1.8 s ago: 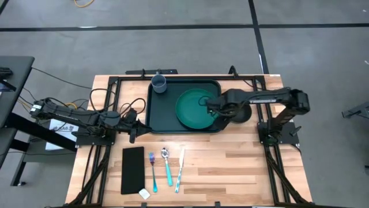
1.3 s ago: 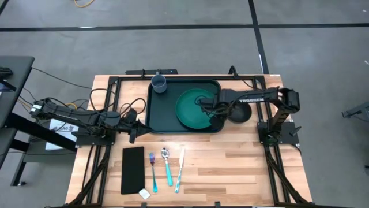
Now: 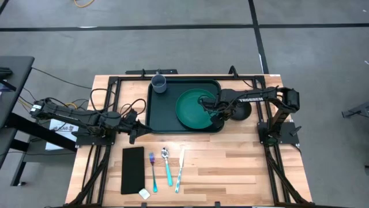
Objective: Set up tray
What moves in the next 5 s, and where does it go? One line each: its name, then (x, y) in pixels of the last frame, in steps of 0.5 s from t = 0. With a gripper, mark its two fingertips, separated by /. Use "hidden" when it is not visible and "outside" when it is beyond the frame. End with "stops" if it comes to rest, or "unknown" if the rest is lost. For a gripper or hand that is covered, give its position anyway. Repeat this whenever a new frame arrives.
black bowl: (239, 109) (241, 106) (232, 94) (219, 96) (206, 101) (203, 103) stops
robot's left gripper: (152, 130)/(152, 131) (152, 130)/(152, 131) (152, 128)/(152, 130) (152, 128)/(152, 129) (152, 128)/(152, 129) (152, 127)/(152, 128) (152, 127)/(152, 128) (152, 127)/(152, 128) (152, 130)/(152, 131) (152, 127)/(152, 128) (154, 118)/(154, 119)
robot's right gripper: (228, 117)/(228, 116) (229, 114)/(229, 114) (215, 105)/(215, 105) (211, 114)/(211, 114) (204, 117)/(204, 117) (200, 114)/(200, 114) (201, 116)/(201, 116) (200, 117)/(200, 115) (193, 113)/(193, 111) (193, 105)/(193, 102) (204, 108)/(204, 105)

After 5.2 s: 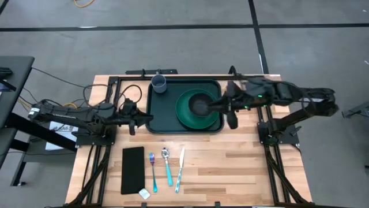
black napkin with white tag: (133, 170) (133, 170) (133, 170) (133, 170) (133, 170) (133, 170) (133, 170) (133, 168) (135, 160) (145, 141) (155, 125)
robot's left gripper: (154, 116)/(154, 118) (140, 121)/(141, 123) (135, 139)/(136, 142) (129, 139)/(131, 146) (135, 147)/(136, 153) (134, 148)/(135, 154) (137, 148)/(138, 154) (139, 150)/(139, 151) (138, 142)/(138, 142) (148, 126)/(148, 126) (158, 109)/(158, 109)
robot's right gripper: (210, 108)/(210, 105) (220, 111)/(219, 109) (224, 118)/(224, 116) (229, 116)/(228, 114) stops

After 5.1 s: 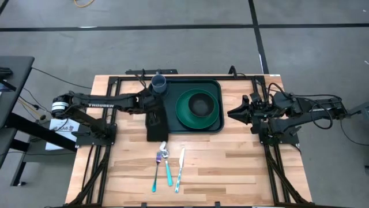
black napkin with white tag: (157, 122) (161, 114) (163, 112) stops
robot's left gripper: (159, 106)/(159, 106) (161, 100)/(161, 100) (164, 100)/(164, 100) (164, 98)/(165, 99) (164, 96)/(165, 101) (163, 98)/(165, 103) (155, 124)/(159, 127) (149, 147)/(153, 150) (150, 153)/(154, 155) (152, 162)/(157, 163) (154, 172)/(158, 174)
robot's right gripper: (228, 115)/(228, 113) (228, 114)/(228, 112) (228, 113)/(228, 111) (228, 113)/(228, 112) (228, 115)/(227, 113) (228, 115)/(227, 113) (228, 116)/(227, 114) (230, 123)/(230, 121) (223, 141)/(223, 139) (213, 149)/(213, 146) (211, 150)/(210, 147)

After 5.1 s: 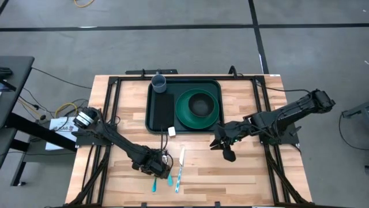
iridescent fork: (156, 172) (156, 172) (155, 171) (155, 164) (154, 148) (153, 119) (154, 108) (157, 108) stops
robot's left gripper: (153, 173)/(158, 175) (154, 175)/(158, 176) (155, 174)/(155, 174) (155, 171)/(155, 171) (156, 151)/(156, 151) (154, 118)/(154, 118) (156, 111)/(156, 111) (157, 112)/(157, 112) stops

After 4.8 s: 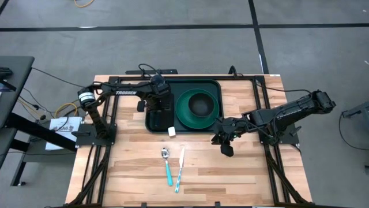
spoon with teal handle: (167, 166) (167, 166) (167, 166) (167, 166) (167, 166) (167, 166) (167, 166) (167, 166) (167, 167) (166, 165) (165, 154)
robot's left gripper: (157, 113)/(159, 113) (157, 115)/(160, 116) (158, 126)/(162, 127) (159, 139)/(163, 140) (161, 157)/(164, 157) (168, 167)/(171, 166) (165, 167)/(168, 167) (165, 167)/(169, 167) (167, 168)/(170, 168) (168, 168)/(169, 168) (168, 153)/(169, 153)

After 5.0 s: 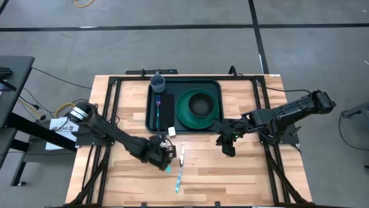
spoon with teal handle: (165, 154) (159, 117) (160, 110) (161, 106) (162, 106) (162, 106) (162, 108) (161, 110) stops
robot's left gripper: (168, 153)/(169, 153) (160, 118)/(161, 117) (159, 109)/(160, 109) (163, 108)/(164, 108) (162, 107)/(163, 107) (162, 109)/(163, 109) (161, 109)/(164, 109) (168, 109)/(171, 109) (180, 134)/(184, 135) (181, 170)/(185, 170) (177, 178)/(182, 179)

